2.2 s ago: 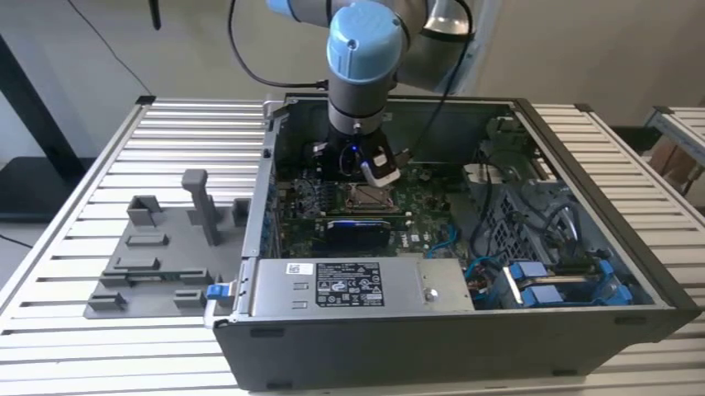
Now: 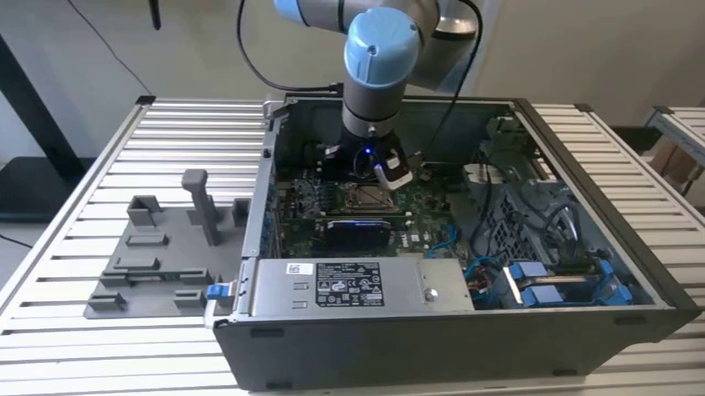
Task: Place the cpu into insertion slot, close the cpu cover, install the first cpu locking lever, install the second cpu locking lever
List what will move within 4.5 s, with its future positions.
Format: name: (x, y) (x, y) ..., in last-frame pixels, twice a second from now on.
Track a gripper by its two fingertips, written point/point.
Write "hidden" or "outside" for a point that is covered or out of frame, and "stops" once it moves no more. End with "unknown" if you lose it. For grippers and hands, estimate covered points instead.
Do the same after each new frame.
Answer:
gripper: (358, 182)/(358, 182) (362, 182)/(362, 182) (366, 182)/(365, 182) (369, 182)/(368, 182) (370, 182)/(370, 182) (371, 182)/(371, 182) (372, 182)/(372, 182) (372, 180)/(372, 180) (372, 177)/(372, 177) (372, 173)/(372, 173)

